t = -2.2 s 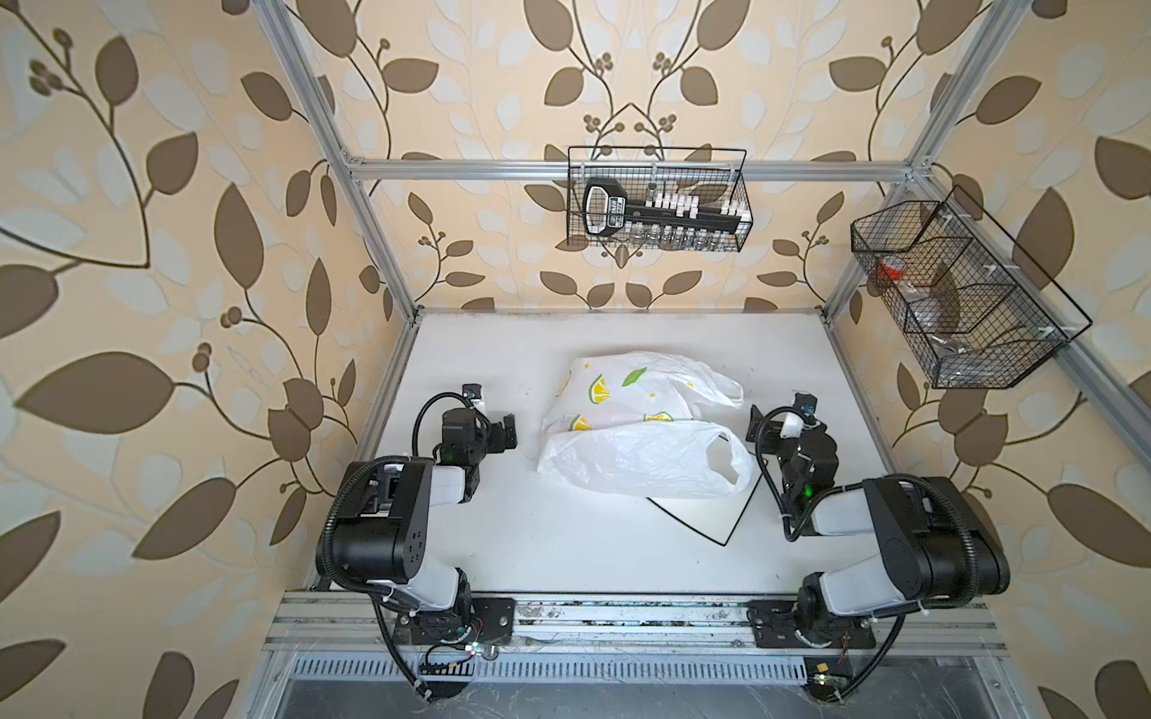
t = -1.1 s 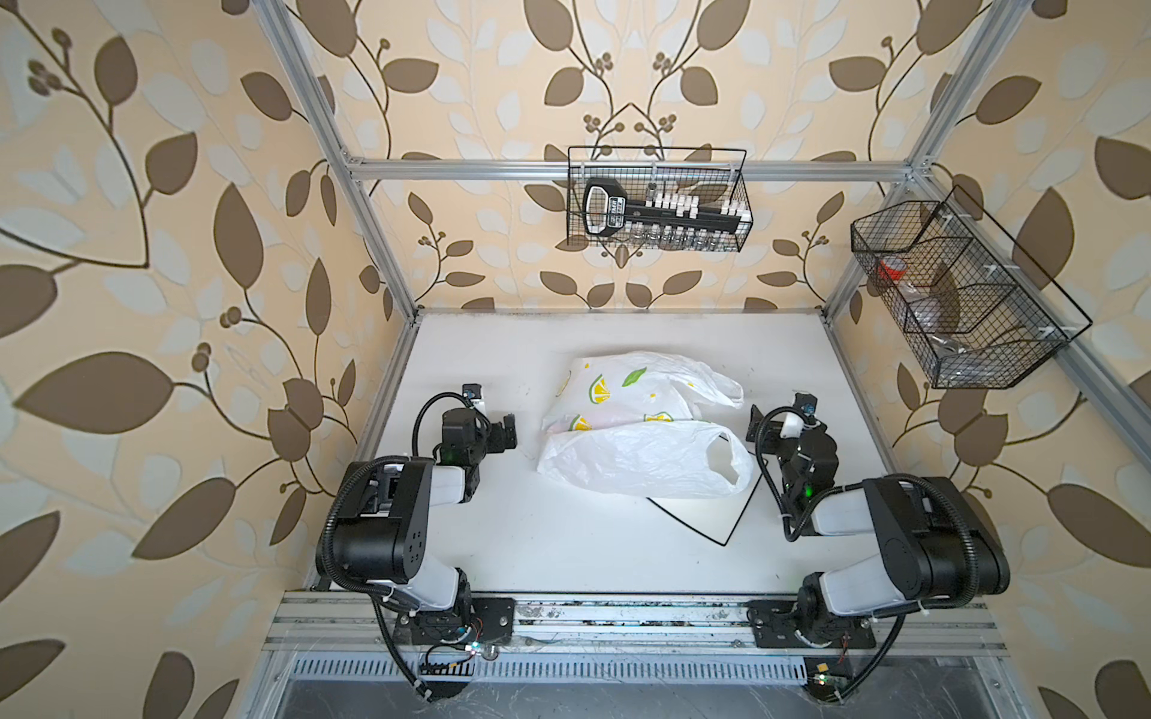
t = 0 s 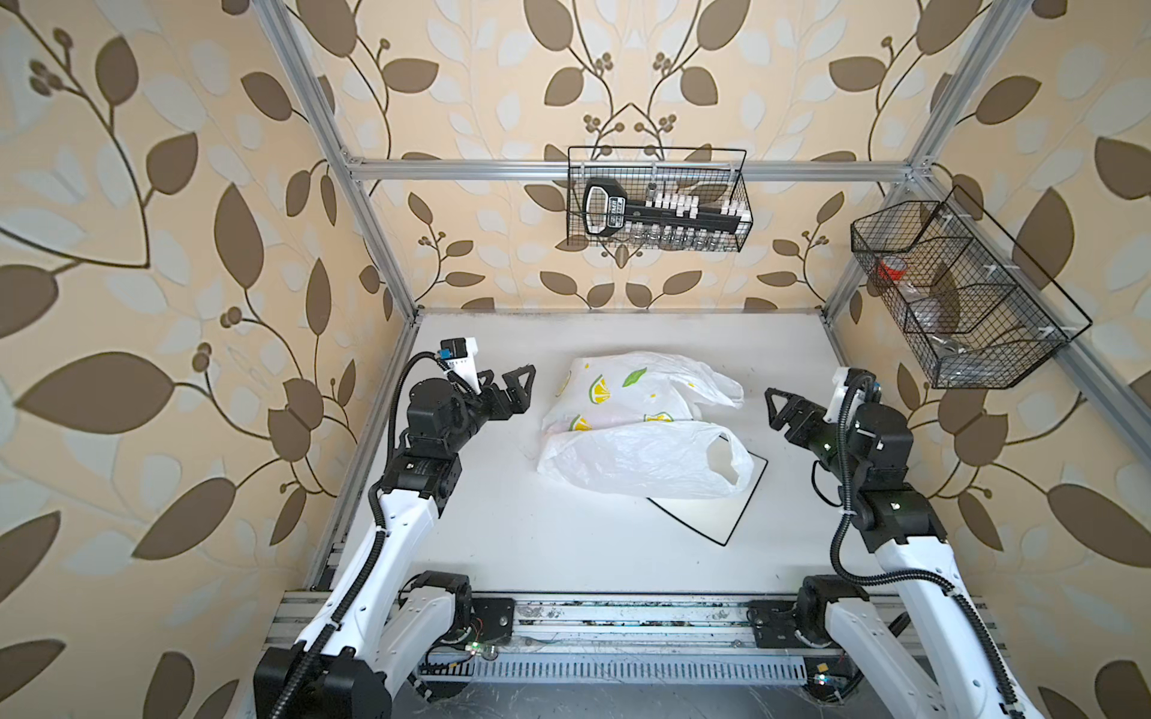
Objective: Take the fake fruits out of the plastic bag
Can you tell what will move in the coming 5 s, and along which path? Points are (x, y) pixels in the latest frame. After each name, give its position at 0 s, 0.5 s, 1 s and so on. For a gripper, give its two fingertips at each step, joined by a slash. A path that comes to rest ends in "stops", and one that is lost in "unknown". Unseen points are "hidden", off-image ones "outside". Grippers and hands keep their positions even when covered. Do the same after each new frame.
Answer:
white plastic bag with lemon print: (642, 428) (641, 428) (640, 428) (637, 429) (625, 423) (610, 414) (606, 408) (604, 406) (604, 404) (601, 403) (595, 408)
robot's left gripper: (493, 372)/(532, 368) (518, 391)/(549, 387) (560, 416)/(588, 418) (571, 446)/(597, 438) (587, 468)/(610, 458) (594, 454)/(620, 463) (606, 426)/(618, 433) (605, 425)/(606, 425) (577, 430)/(578, 430) (572, 434)/(573, 434) (558, 438)/(560, 438)
robot's right gripper: (767, 392)/(801, 407) (738, 436)/(761, 449) (711, 468)/(717, 469) (658, 473)/(659, 473) (625, 447)/(626, 447) (598, 407)/(599, 407) (583, 402)/(584, 402) (577, 400)/(594, 401) (670, 426)/(689, 405) (640, 456)/(658, 422) (634, 430)/(640, 421)

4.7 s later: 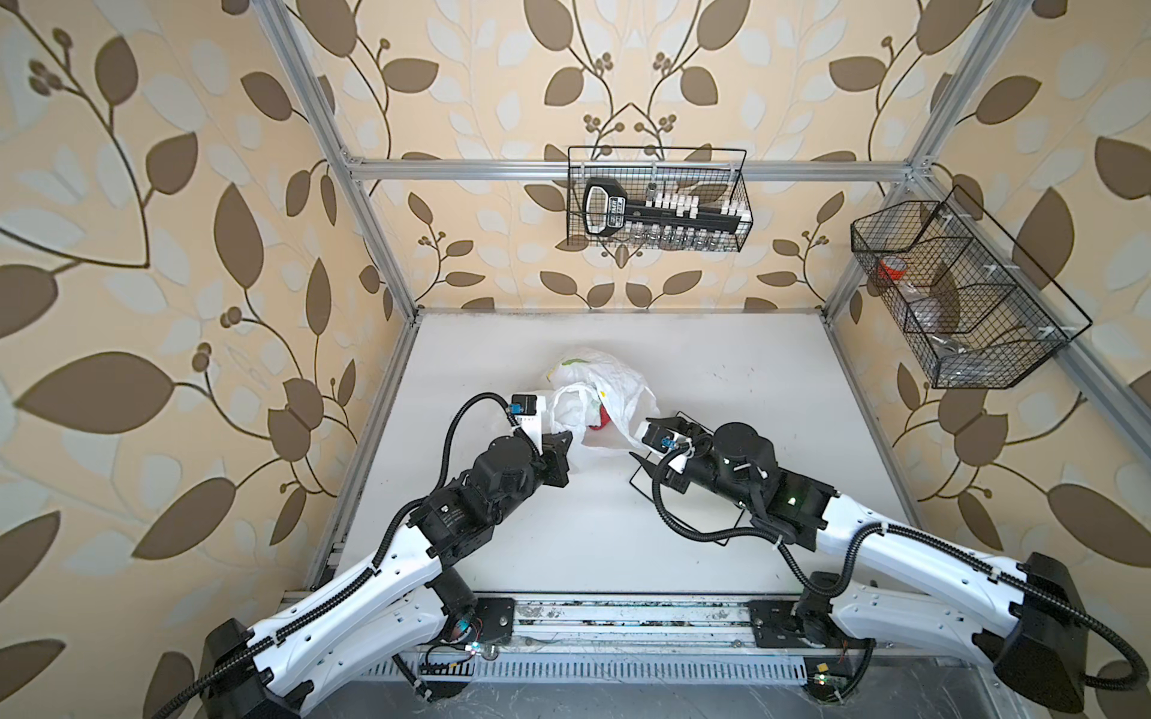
white plastic bag with lemon print: (599, 403) (592, 412) (593, 419) (581, 396) (568, 376) (578, 379) (588, 388) (597, 395) (597, 395) (590, 399) (581, 406)
robot's left gripper: (569, 434)/(570, 434) (550, 436)/(568, 438) (563, 428)/(570, 430) (510, 415)/(511, 415) (463, 378)/(464, 378) (515, 392)/(515, 392) (535, 400)/(536, 400) (536, 403)/(537, 403) (532, 410)/(533, 409) (522, 426)/(523, 426) (516, 440)/(517, 440)
robot's right gripper: (631, 454)/(646, 423) (629, 422)/(632, 418) (626, 412)/(626, 411) (657, 349)/(658, 349) (675, 307)/(676, 306) (680, 327)/(681, 327) (694, 362)/(718, 362) (733, 415)/(748, 416) (677, 466)/(682, 460) (611, 458)/(613, 456) (571, 426)/(572, 426)

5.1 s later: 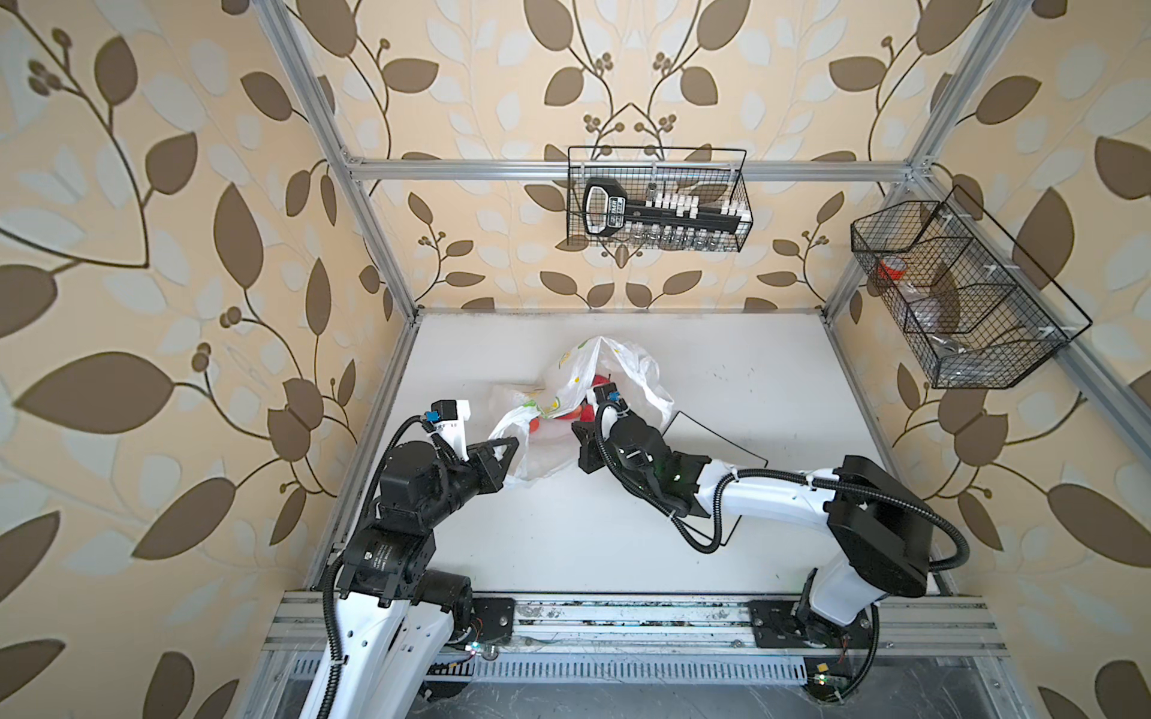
white plastic bag with lemon print: (579, 408) (572, 421) (567, 417) (560, 416) (552, 415) (547, 415) (549, 417) (555, 420) stops
red-orange fake fruit: (590, 413) (588, 415) hidden hidden hidden hidden hidden hidden (577, 433) (583, 458) (637, 478)
robot's left gripper: (515, 441)/(517, 441) (516, 442)/(516, 441) (528, 470)/(528, 470) (534, 484)/(535, 484) (540, 487)/(540, 487) (542, 485)/(543, 485) (533, 482)/(534, 481) (525, 469)/(526, 468) stops
robot's right gripper: (573, 426)/(574, 426) (570, 431)/(570, 432) (575, 410)/(587, 417) (559, 406)/(580, 409) (551, 402)/(578, 404) (546, 398)/(570, 400) (555, 407)/(572, 408) (559, 409)/(577, 409) (568, 421)/(585, 420) (574, 455)/(589, 448) (628, 474)/(644, 466)

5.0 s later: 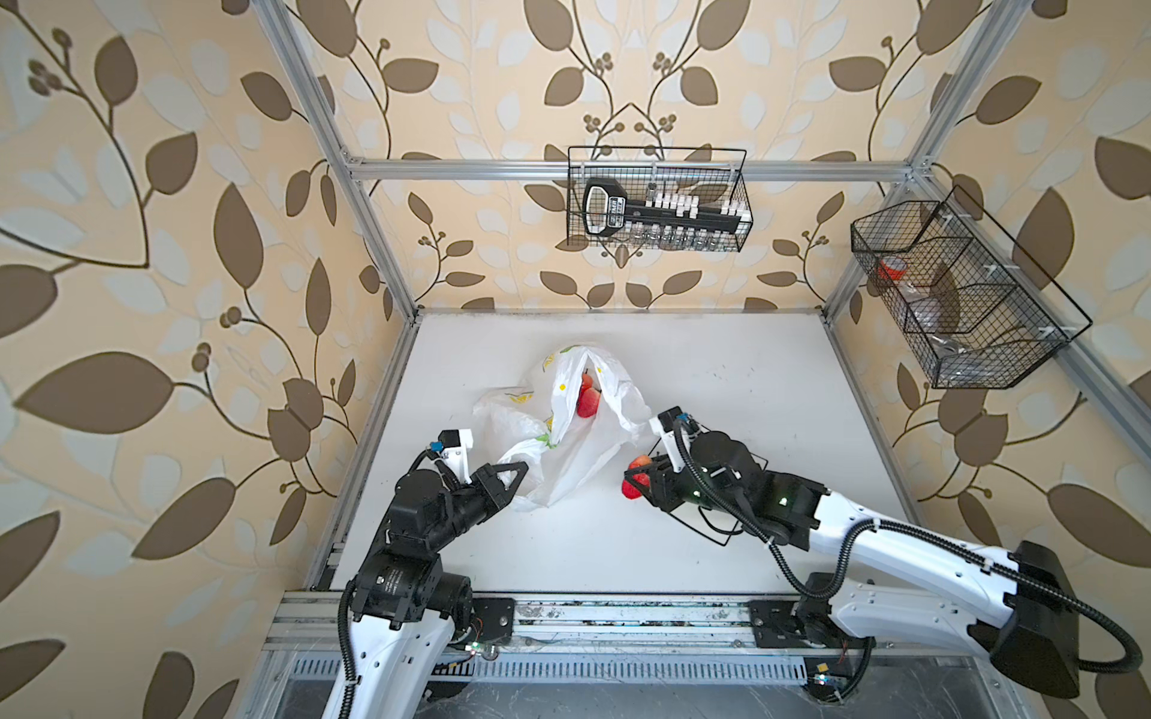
red-orange fake fruit: (637, 478) (703, 460) (691, 445) (687, 444) (689, 444) (689, 444) (689, 444) (689, 444) (689, 444) (689, 444) hidden
robot's right gripper: (628, 474)/(644, 466) (700, 454)/(718, 459) (687, 436)/(704, 442) (680, 429)/(704, 438) (698, 417)/(722, 425) (668, 445)/(682, 428) (579, 472)/(592, 451) (562, 448)/(580, 438) (553, 422)/(572, 425) (552, 411)/(574, 420) (552, 398)/(577, 412)

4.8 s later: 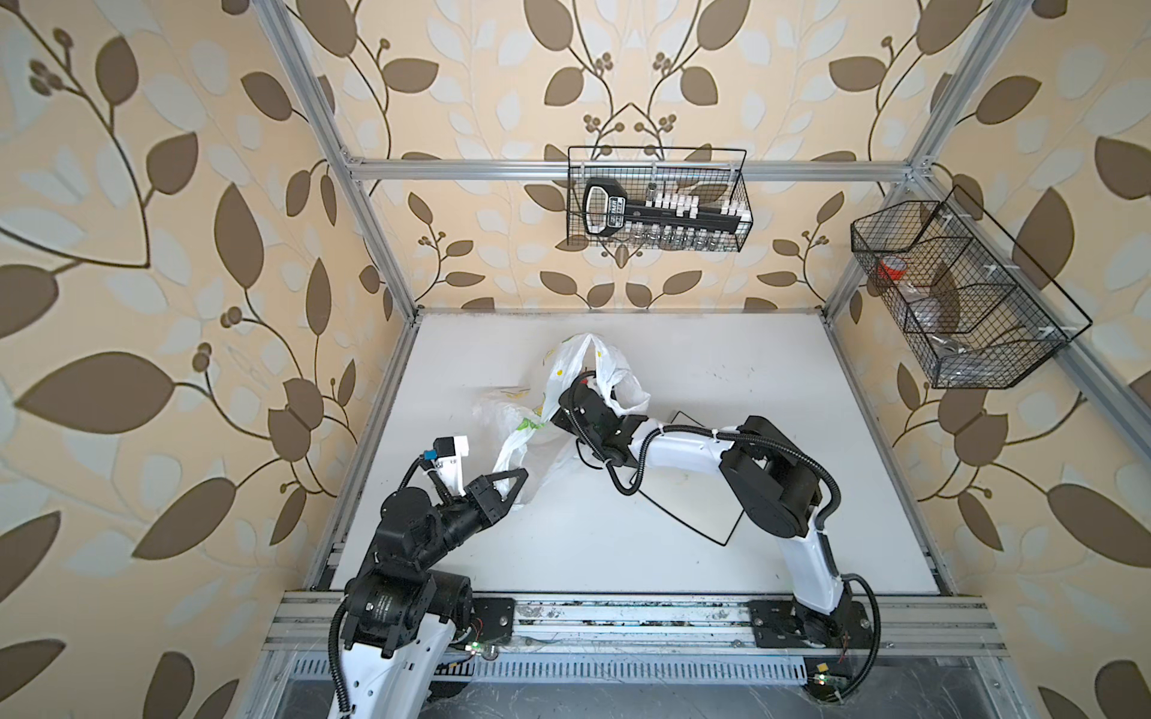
fake strawberry with green leaves: hidden hidden hidden hidden hidden hidden (565, 449) (589, 472) (645, 478) (687, 480) (695, 482)
robot's right gripper: (552, 400)/(575, 412) (547, 399)/(572, 413) (539, 391)/(565, 404) (545, 396)/(562, 404) (552, 407)/(569, 414) (557, 416)/(574, 421) (548, 442)/(566, 442) (567, 477)/(583, 468) (627, 489)/(642, 477) (681, 469)/(700, 472) (689, 480)/(708, 485)

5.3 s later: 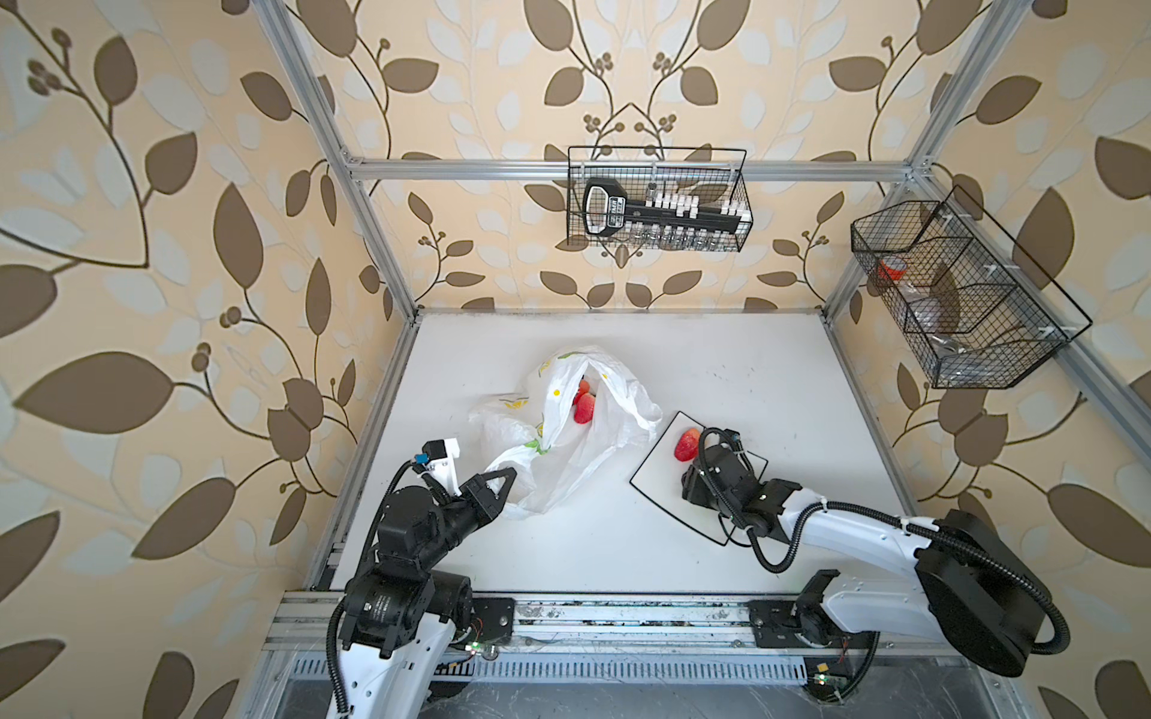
white plastic bag with lemon print: (563, 430) (563, 430) (563, 430) (563, 429) (561, 428) (559, 426) (554, 425) (547, 422) (534, 418) (537, 421) (547, 427)
robot's right gripper: (684, 479)/(711, 488) (696, 467)/(729, 480) (681, 443)/(701, 437) (587, 488)/(597, 468) (556, 458)/(572, 450) (548, 434)/(564, 433) (528, 426)/(549, 429) (510, 419)/(538, 424) (498, 406)/(527, 414) (509, 411)/(526, 416) (526, 420)/(543, 425)

